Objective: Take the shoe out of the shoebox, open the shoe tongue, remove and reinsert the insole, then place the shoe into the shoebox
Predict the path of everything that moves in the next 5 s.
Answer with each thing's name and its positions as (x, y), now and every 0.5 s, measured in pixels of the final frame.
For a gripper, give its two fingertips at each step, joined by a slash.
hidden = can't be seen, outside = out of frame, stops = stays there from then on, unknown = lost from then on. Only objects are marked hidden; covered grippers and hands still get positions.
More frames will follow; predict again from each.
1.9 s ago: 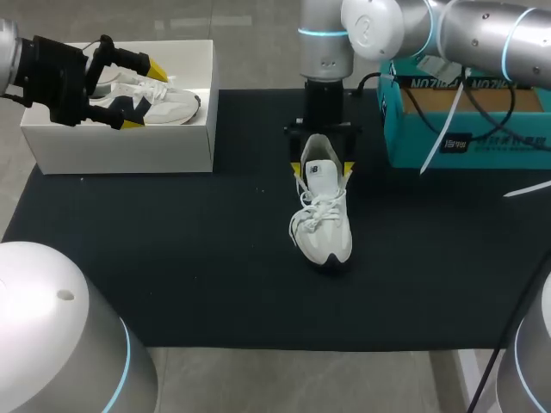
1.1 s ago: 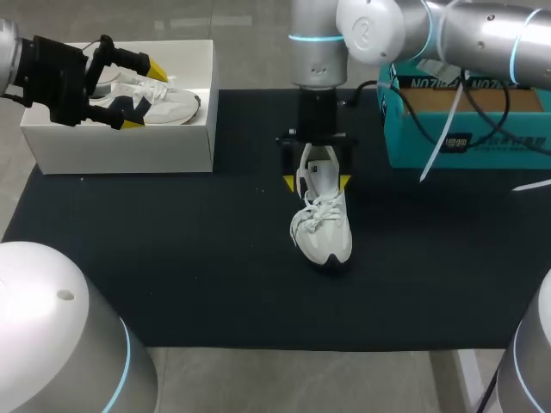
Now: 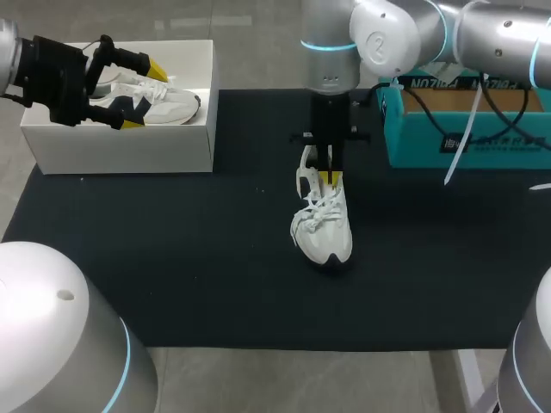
robot's right gripper: (328, 184)/(330, 184) (323, 176)/(330, 176) (296, 144)/(325, 140) (292, 146)/(321, 130) (320, 146)/(332, 120) (331, 128)/(334, 113) (327, 129)/(330, 101) (327, 138)/(327, 111) (327, 150)/(326, 126) (319, 157)/(318, 136) (318, 154)/(318, 150)

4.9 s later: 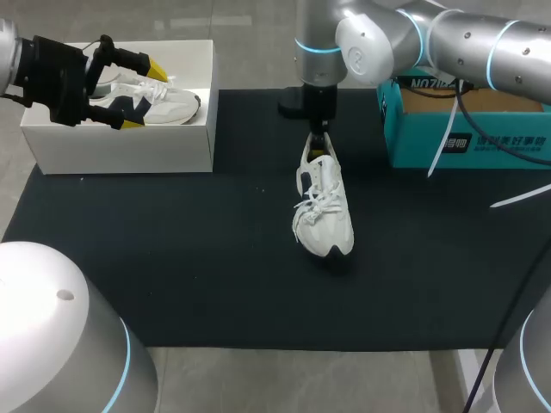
white sneaker: (323, 197) (315, 170) (339, 117) (346, 86) (366, 78) (415, 74) (439, 78) (470, 69) (516, 71) (536, 67) (539, 66)
robot's right gripper: (318, 156)/(318, 148) (312, 135)/(312, 131) (321, 79)/(321, 75) (325, 47)/(324, 43) (339, 41)/(338, 37) (408, 33)/(407, 29) (423, 32)/(422, 27) (454, 24)/(454, 20) (500, 26)/(499, 22) (511, 24)/(510, 20) (521, 25)/(519, 21)

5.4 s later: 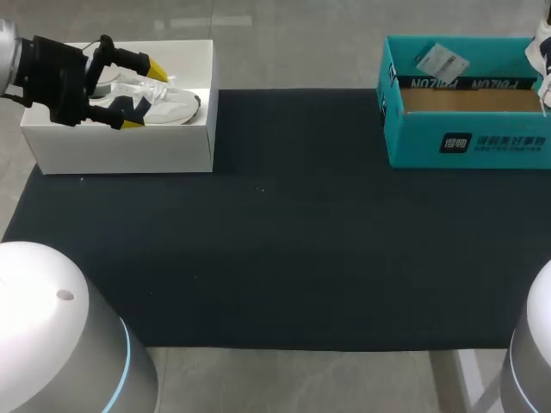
white sneaker: (549, 62) (549, 66) (545, 62) (528, 48) (514, 40) (509, 49) (501, 72) (494, 90) (488, 102) (486, 116) (486, 120)
robot's right gripper: outside outside outside outside outside outside outside outside outside outside (547, 132)/outside

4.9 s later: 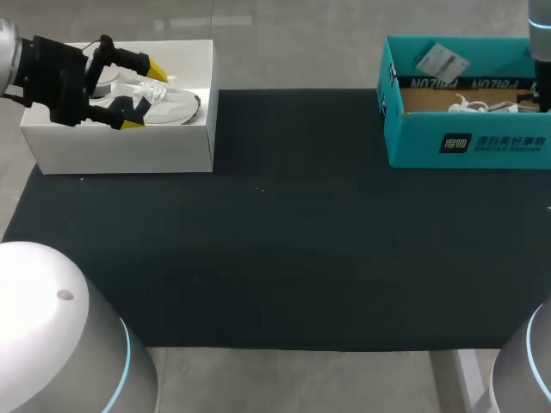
robot's left gripper: (165, 81)/(145, 120) (165, 81)/(145, 120) (165, 81)/(145, 120) (165, 81)/(145, 120) (165, 81)/(145, 120) (161, 91)/(136, 125) (125, 91)/(89, 110) (122, 80)/(79, 93) (125, 79)/(82, 92) (104, 88)/(61, 89) (88, 78)/(47, 75)
robot's right gripper: (549, 133)/outside (536, 112)/outside (541, 77)/outside (546, 67)/outside stops

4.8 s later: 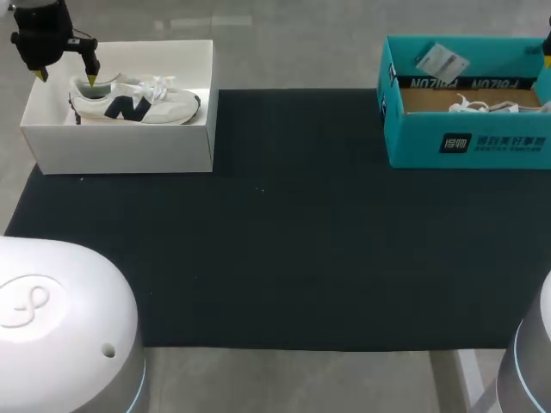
white sneaker with black logo: (134, 104) (134, 104) (134, 104) (134, 104) (134, 104) (134, 104) (134, 104) (134, 104) (134, 104) (133, 106) (131, 85)
robot's left gripper: (91, 84)/(49, 81) (88, 77)/(47, 73) (93, 74)/(55, 72) (93, 74)/(54, 70) (89, 77)/(60, 74) (77, 81)/(63, 80) (80, 90)/(66, 89) (83, 98)/(68, 98) (86, 103)/(72, 104) (83, 102)/(74, 102) (79, 92)/(75, 92)

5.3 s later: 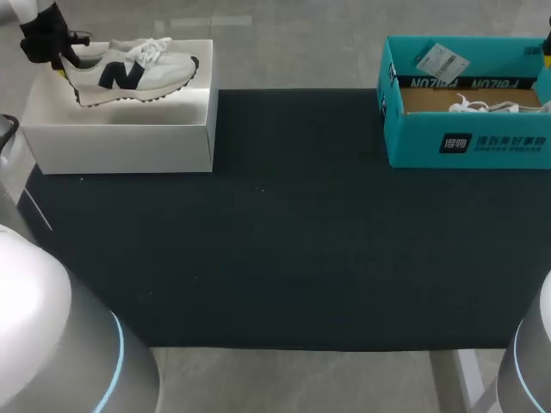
white sneaker with black logo: (129, 73) (118, 42) (107, 25) (110, 21) (126, 11) (151, 21) (176, 31) (212, 44) (244, 55) (272, 82) (285, 101)
robot's left gripper: (75, 77)/(71, 77) (61, 51)/(56, 52) (48, 36)/(43, 36) (48, 35)/(43, 36) (64, 15)/(58, 15) (83, 16)/(77, 16) (108, 35)/(102, 35) (138, 46)/(132, 45) (169, 52)/(163, 52) (194, 83)/(187, 83) (205, 100)/(199, 100)

